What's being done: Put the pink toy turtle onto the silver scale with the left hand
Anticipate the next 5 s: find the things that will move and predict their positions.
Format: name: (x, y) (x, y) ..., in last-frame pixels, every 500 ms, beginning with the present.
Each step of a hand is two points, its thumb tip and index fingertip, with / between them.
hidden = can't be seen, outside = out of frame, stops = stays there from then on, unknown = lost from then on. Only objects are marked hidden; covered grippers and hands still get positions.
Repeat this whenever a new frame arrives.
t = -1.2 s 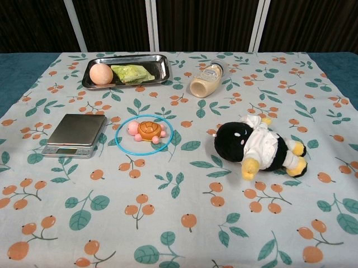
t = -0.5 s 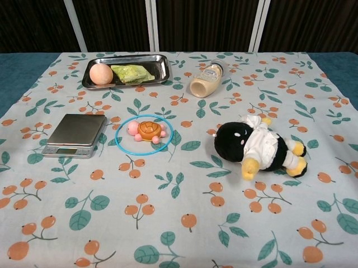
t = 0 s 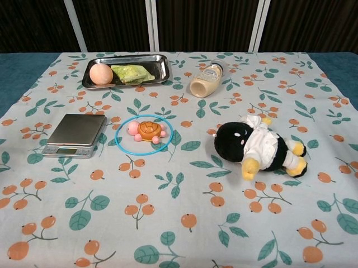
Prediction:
robot hand with orange fingertips: outside outside (0, 165)/(32, 122) (2, 176)/(46, 139) (4, 181)/(46, 145) (5, 182)/(46, 147) (6, 182)/(47, 148) (9, 183)/(50, 149) (10, 183)/(51, 150) (10, 183)/(50, 149) (8, 177)/(46, 142)

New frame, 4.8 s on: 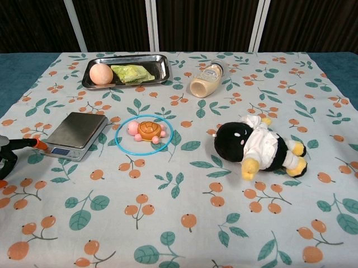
pink toy turtle: (147, 131) (147, 131) (147, 131) (147, 131) (147, 131) (147, 131) (140, 133) (140, 113) (89, 103) (70, 116) (73, 125)
robot hand with orange fingertips: (7, 183)/(48, 148) (8, 169)/(45, 133) (40, 121)/(81, 58) (107, 116)/(143, 64) (132, 138)/(164, 97) (142, 146)/(167, 114) (145, 142)/(162, 123) (147, 121)/(161, 103) (95, 111)/(111, 93) (74, 124)/(91, 107) (66, 131)/(90, 110)

